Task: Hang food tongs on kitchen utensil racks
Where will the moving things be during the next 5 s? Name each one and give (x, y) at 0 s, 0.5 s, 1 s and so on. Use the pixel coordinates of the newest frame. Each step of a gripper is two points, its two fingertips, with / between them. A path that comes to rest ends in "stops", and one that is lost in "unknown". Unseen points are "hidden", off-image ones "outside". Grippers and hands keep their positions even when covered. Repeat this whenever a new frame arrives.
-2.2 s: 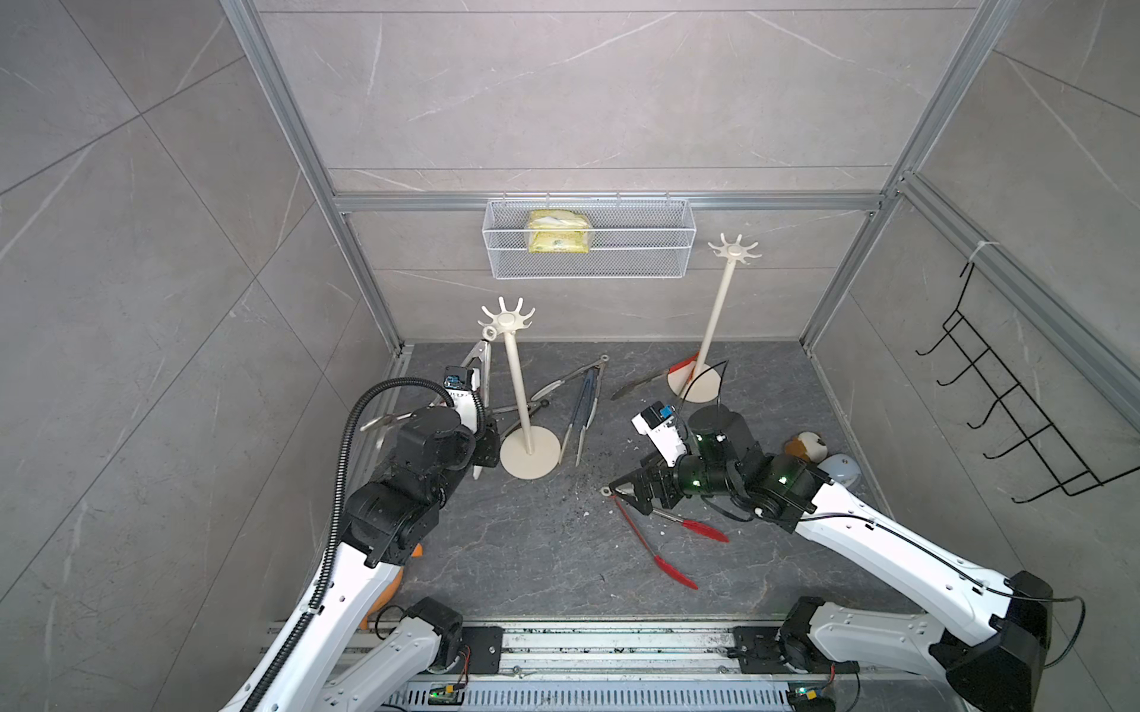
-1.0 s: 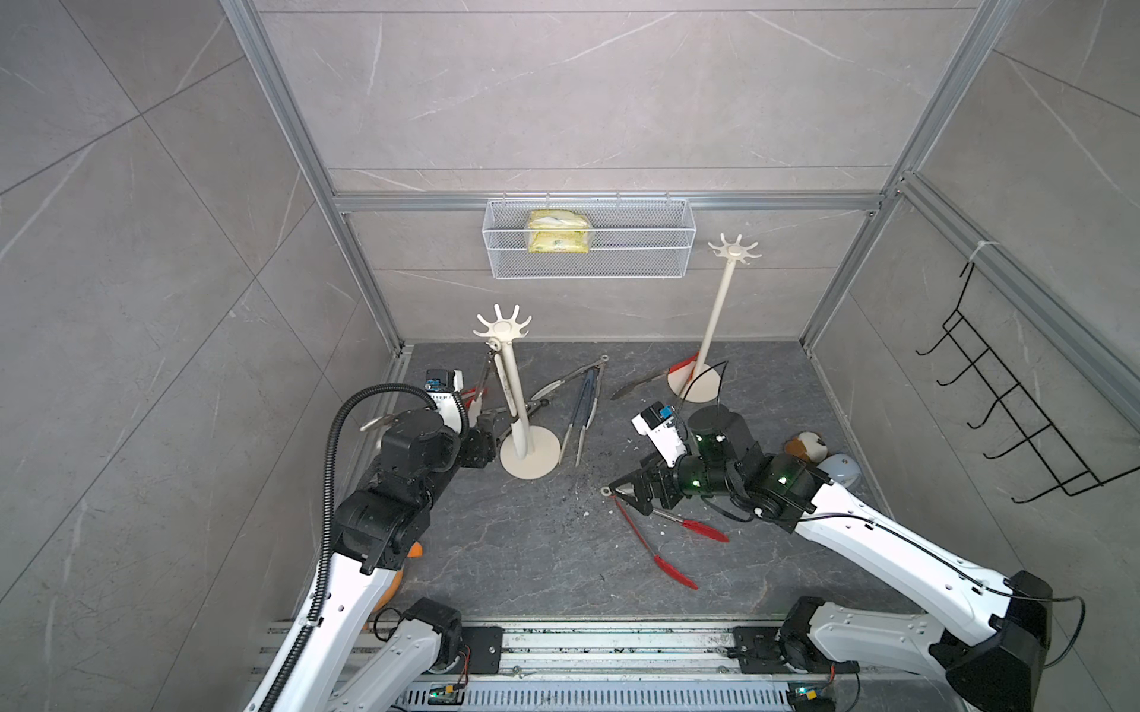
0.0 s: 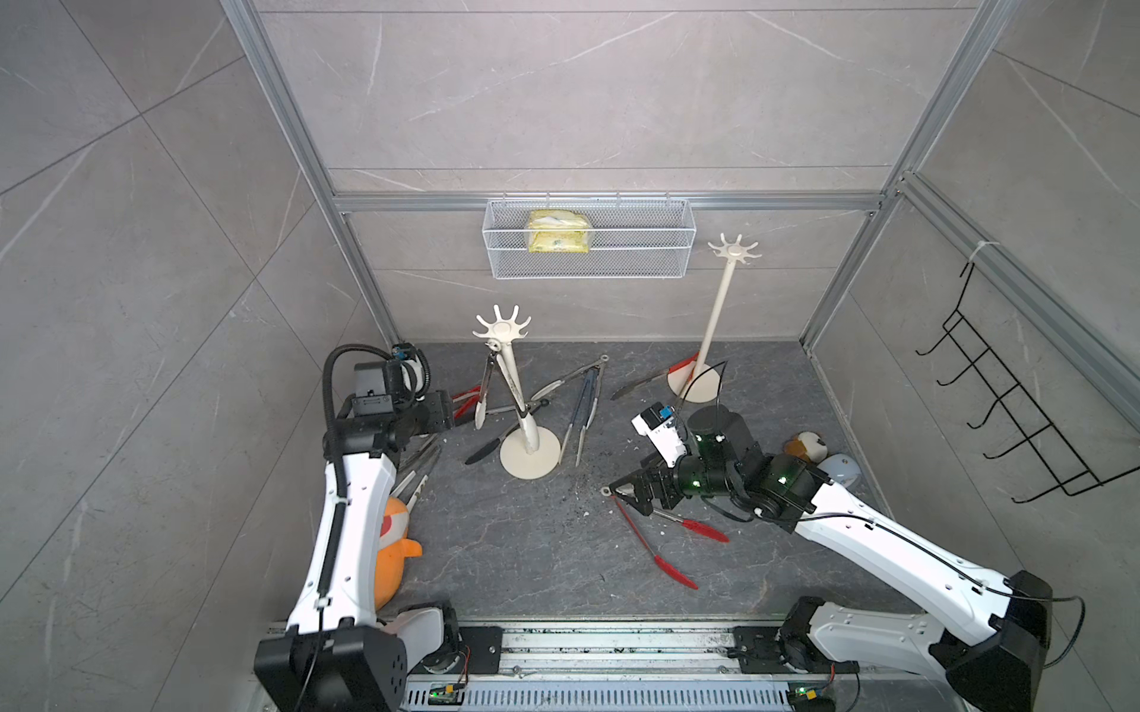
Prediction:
red-handled steel tongs: (440, 424) (440, 424) (440, 424) (440, 424) (440, 424) (445, 424) (450, 424) (454, 414) stops
pink-tipped tongs: (449, 415) (449, 415) (449, 415) (449, 415) (449, 415) (454, 412) (459, 408) (467, 402) (472, 393) (477, 384) (472, 383)
black-tipped tongs: (497, 425) (497, 425) (497, 425) (497, 425) (497, 425) (502, 423) (507, 421) (529, 420) stops
robot's left gripper: (419, 410)/(452, 405) (430, 399)/(454, 398) (450, 403)/(467, 404) (464, 403)/(477, 404) (463, 403)/(475, 404) (467, 404)/(471, 405) (475, 404)/(476, 405) (488, 389)/(489, 389) (488, 379)/(489, 379) (483, 371)/(484, 371) (473, 372)/(473, 372)

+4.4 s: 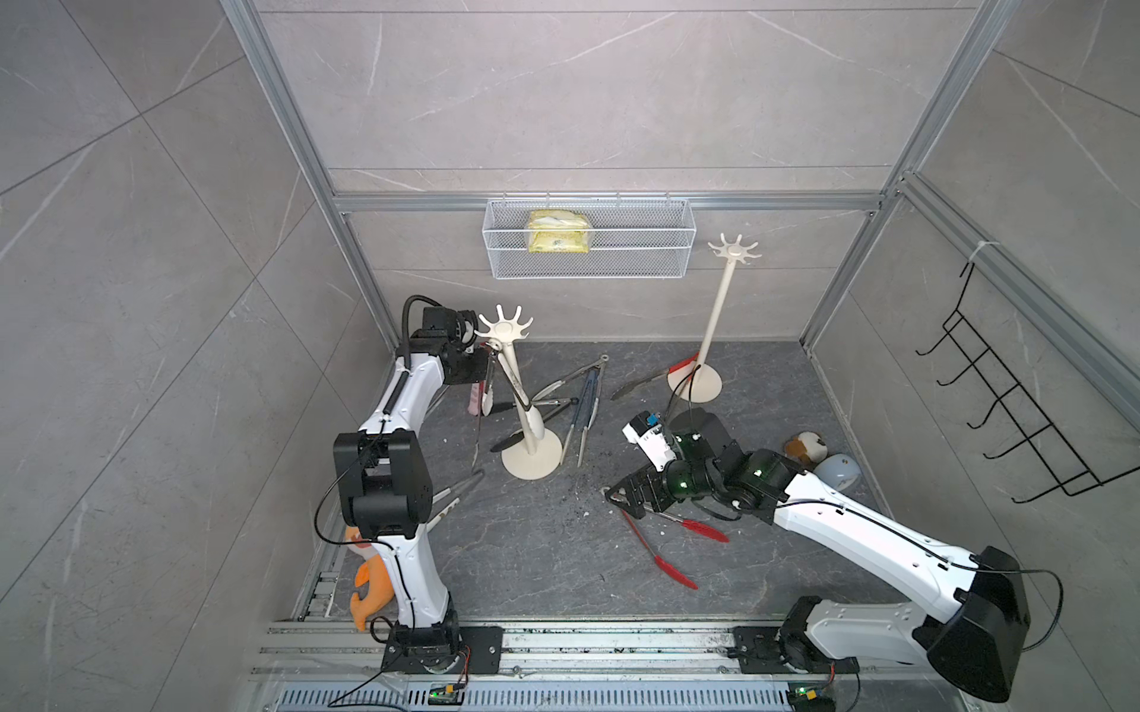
red-handled steel tongs: (456, 402) (454, 407) (452, 430) (454, 470) (459, 470) (460, 449) (455, 423) (445, 406) (444, 395) (451, 404) (461, 404)
pink-tipped tongs: (477, 384) (473, 383) (471, 398) (473, 427) (475, 425) (478, 418) (472, 420) (456, 434) stops
robot's left gripper: (484, 370)/(485, 370) (475, 374)/(476, 373) (467, 392)/(469, 391) (475, 430)/(476, 429) (484, 435)/(484, 435) (478, 398)/(479, 398) (472, 383)/(473, 383) (456, 371)/(457, 371) (449, 358)/(450, 358) (458, 367)/(460, 367) (474, 368)/(475, 368)

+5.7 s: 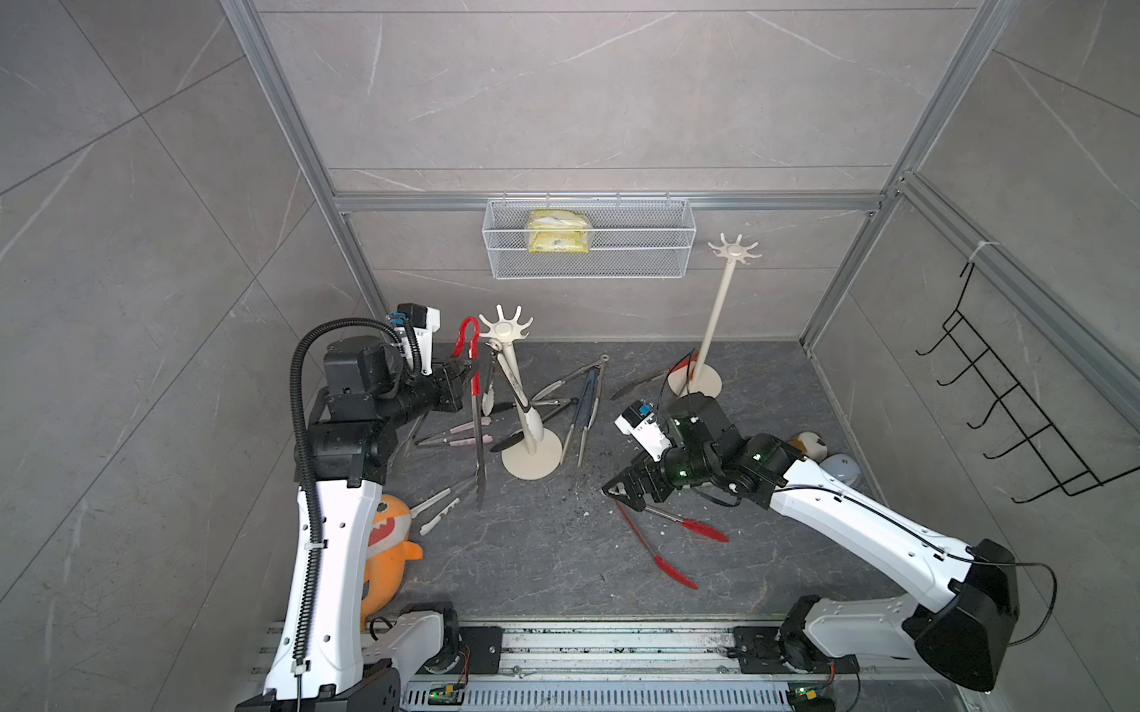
red-handled steel tongs: (461, 402) (467, 403) (471, 405) (477, 399) (485, 385) (481, 395) stops
robot's left gripper: (476, 365)/(476, 365) (482, 365)/(483, 365) (483, 367)/(484, 367) (466, 370)/(485, 368) (416, 353)/(463, 346) (386, 355)/(439, 341) (415, 425)/(461, 408) (421, 452)/(467, 440) (423, 456)/(470, 443) (418, 454)/(465, 438) (457, 430)/(510, 428)
robot's right gripper: (604, 490)/(631, 464) (604, 490)/(631, 464) (605, 491)/(632, 465) (605, 491)/(632, 465) (612, 479)/(641, 456) (617, 489)/(647, 469) (629, 524)/(658, 505) (624, 546)/(651, 526) stops

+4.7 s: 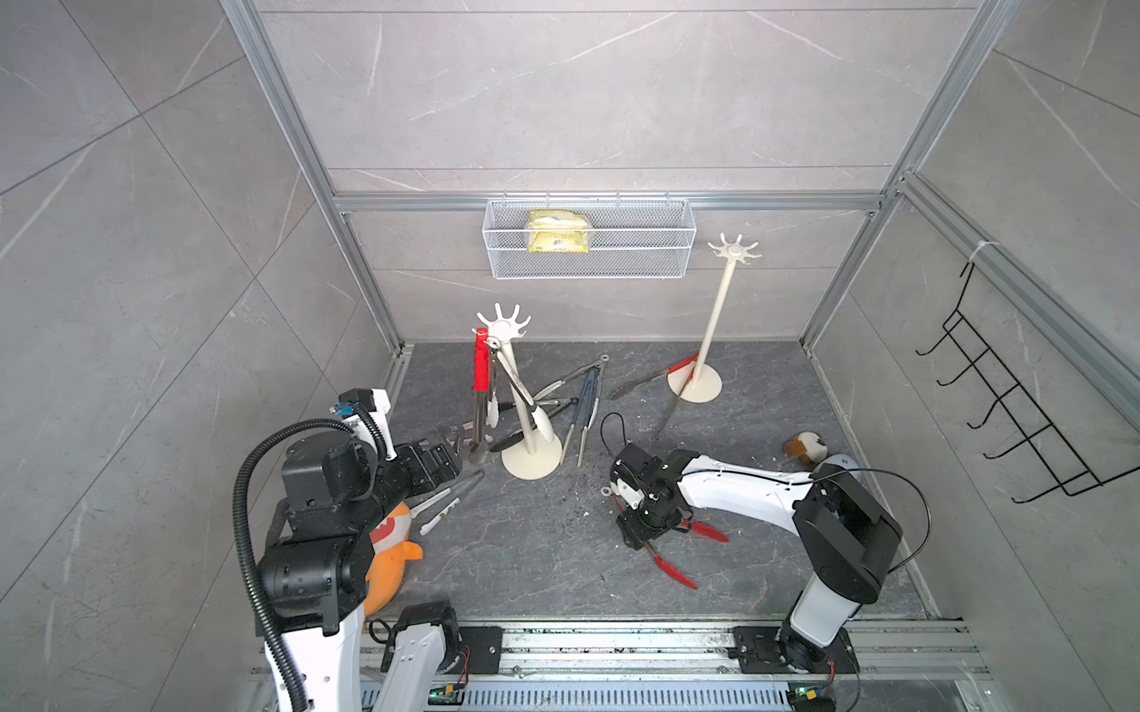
red-tipped tongs: (668, 534) (668, 534) (668, 534) (668, 533) (668, 532) (663, 530) (649, 529) (637, 520) (628, 505) (620, 488) (617, 456)
robot's left gripper: (416, 447)/(463, 429) (483, 419)/(539, 424) (456, 429)/(512, 429) (459, 426)/(515, 428) (461, 421)/(518, 426) (459, 420)/(516, 425) (460, 419)/(517, 426) (459, 420)/(516, 427) (459, 420)/(516, 427) (459, 425)/(515, 432) (459, 430)/(514, 437)
robot's right gripper: (627, 544)/(651, 529) (626, 543)/(650, 528) (629, 541)/(646, 530) (633, 535)/(644, 529) (634, 531)/(638, 528) (630, 534)/(633, 531) (614, 532)/(617, 530) (607, 529)/(610, 527) (596, 514)/(599, 511) (589, 487)/(593, 484) (587, 453)/(590, 450)

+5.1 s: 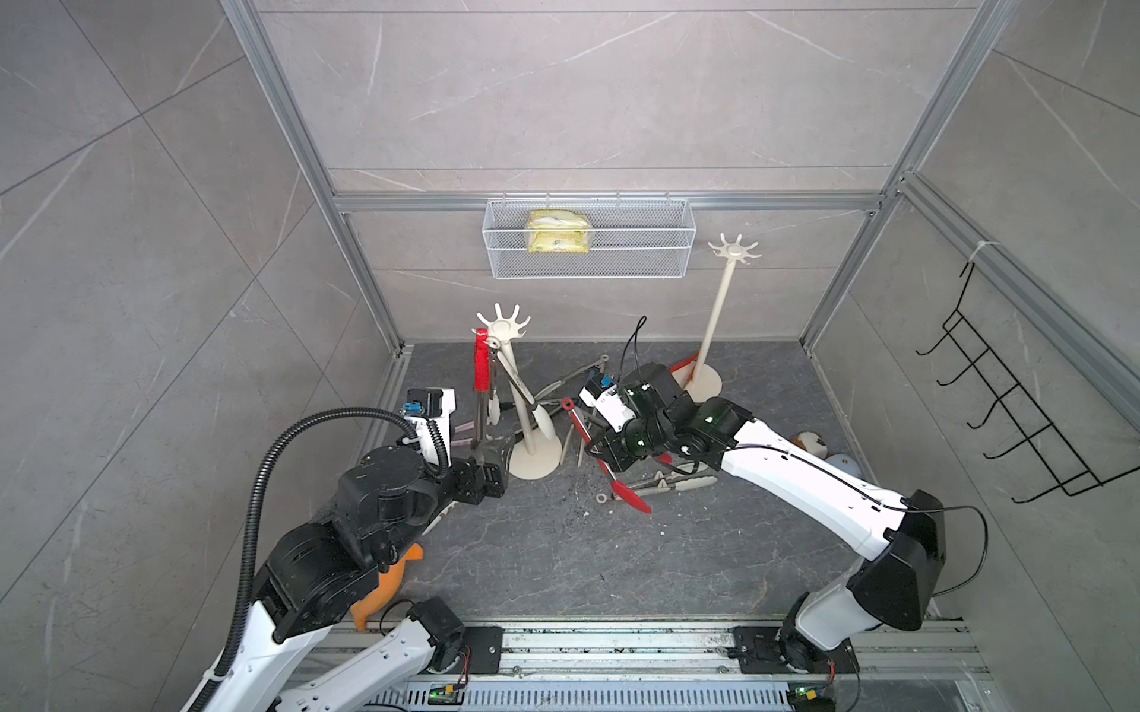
red-tipped tongs: (616, 452) (606, 428) (584, 417) (566, 409) (558, 406) (553, 403) (552, 402) (544, 399) (518, 393) stops
robot's left gripper: (458, 430)/(514, 437) (456, 436)/(511, 442) (452, 437)/(507, 443) (453, 437)/(508, 443) (450, 437)/(506, 443) (449, 437)/(505, 443) (451, 439)/(506, 445) (435, 439)/(492, 445) (433, 434)/(491, 438) (446, 430)/(502, 435) (451, 430)/(507, 435)
robot's right gripper: (588, 450)/(591, 447) (580, 424)/(584, 421) (560, 409)/(564, 406) (540, 408)/(544, 404) (528, 403)/(532, 400) (524, 396)/(528, 393) (522, 395)/(526, 392) (525, 398)/(530, 395) (520, 407)/(537, 396) (531, 411)/(553, 396) (554, 427)/(588, 401)

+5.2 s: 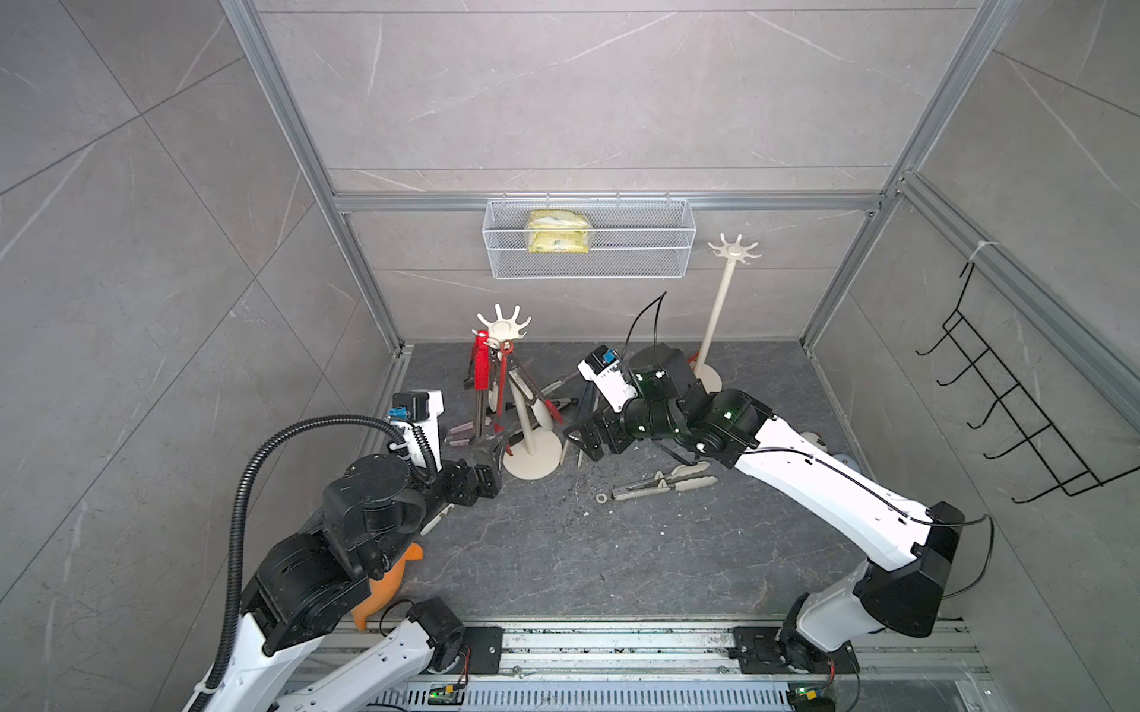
robot's left gripper: (451, 429)/(507, 434) (450, 429)/(506, 435) (450, 429)/(506, 435) (442, 433)/(499, 439) (439, 437)/(497, 443) (434, 441)/(492, 447) (428, 442)/(487, 446) (424, 444)/(483, 448) (421, 447)/(481, 450) stops
robot's right gripper: (566, 434)/(600, 404) (598, 462)/(629, 431) (638, 485)/(659, 449) (664, 500)/(674, 464) (669, 508)/(674, 473) (666, 510)/(669, 480) (662, 507)/(665, 481) (660, 504)/(663, 482) (658, 503)/(661, 485) (659, 495)/(662, 480) (656, 491)/(657, 482)

